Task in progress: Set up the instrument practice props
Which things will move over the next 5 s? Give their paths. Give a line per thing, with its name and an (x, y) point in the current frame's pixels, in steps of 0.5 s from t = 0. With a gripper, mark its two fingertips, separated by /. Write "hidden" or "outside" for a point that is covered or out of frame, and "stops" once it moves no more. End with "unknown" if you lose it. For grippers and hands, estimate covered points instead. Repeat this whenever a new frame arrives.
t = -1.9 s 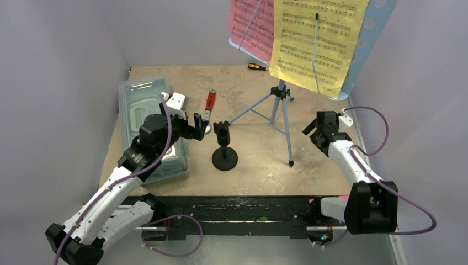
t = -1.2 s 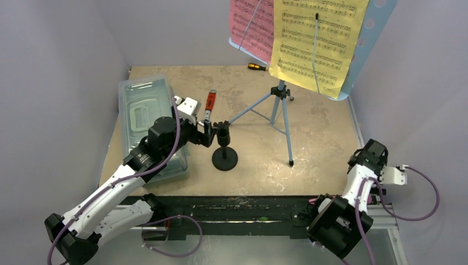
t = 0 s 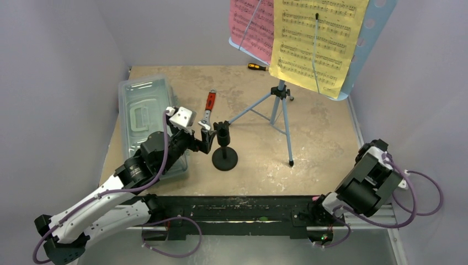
pink toy microphone: (340, 195) hidden hidden (336, 166) (331, 161) (324, 157) (314, 153) (300, 158) (274, 158) (242, 146) (210, 116)
robot's left gripper: (194, 119)/(215, 130) (189, 118)/(212, 128) (188, 117)/(211, 127) (188, 117)/(211, 127) (181, 115)/(205, 122) (175, 114)/(199, 119) (176, 115)/(199, 120) (189, 117)/(211, 126) (189, 116)/(211, 124) (173, 104)/(197, 107) (153, 105)/(179, 104)
robot's right gripper: (366, 186)/(362, 203) (367, 187)/(366, 201) (359, 174)/(360, 182) (350, 145)/(357, 157) (338, 144)/(347, 155) (336, 138)/(343, 146) (318, 129)/(326, 134) (293, 137)/(300, 135) (267, 162)/(269, 154) (220, 148)/(221, 136) (197, 101)/(205, 93)

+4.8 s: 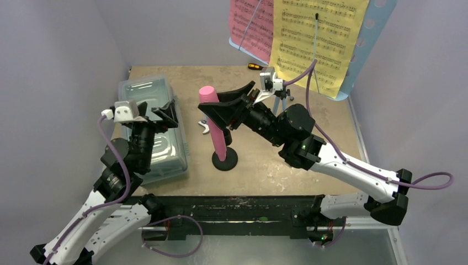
pink toy microphone: (214, 122) (204, 103) (209, 103) (210, 109) (219, 114) (228, 113) (233, 116) (234, 121) (235, 124) (236, 126) (237, 128)
robot's left gripper: (148, 101)/(173, 99) (154, 107)/(179, 106) (153, 107)/(179, 106) (154, 107)/(179, 106) (161, 107)/(186, 108) (184, 120)/(205, 129) (207, 133)/(220, 153) (223, 130)/(232, 153) (232, 128)/(238, 150) (234, 136)/(235, 140) (232, 135)/(235, 144)
robot's right gripper: (200, 106)/(207, 97) (190, 81)/(202, 76) (196, 78)/(209, 75) (196, 82)/(209, 78) (203, 99)/(214, 93) (218, 101)/(227, 92) (220, 113)/(225, 102) (220, 121)/(222, 109) (220, 121)/(222, 109) (220, 123)/(223, 111) (226, 130)/(229, 118)

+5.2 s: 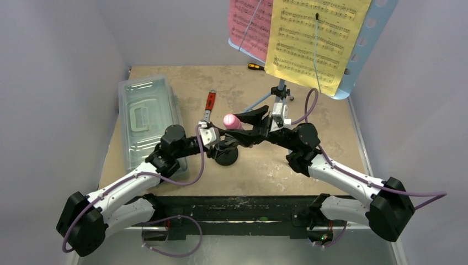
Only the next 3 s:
pink toy microphone: (237, 129) (236, 127) (210, 124) stops
black microphone stand: (230, 149) (227, 150) (220, 150) stops
robot's left gripper: (232, 135)/(234, 144) (224, 126)/(233, 148) (216, 129)/(227, 150) (207, 131)/(220, 151) (194, 127)/(209, 147) (178, 120)/(196, 141) (112, 99)/(139, 119)
robot's right gripper: (226, 130)/(229, 118) (225, 126)/(230, 114) (215, 126)/(223, 107) (223, 136)/(231, 114) (232, 155)/(233, 131) (263, 157)/(260, 126) (345, 111)/(357, 95)

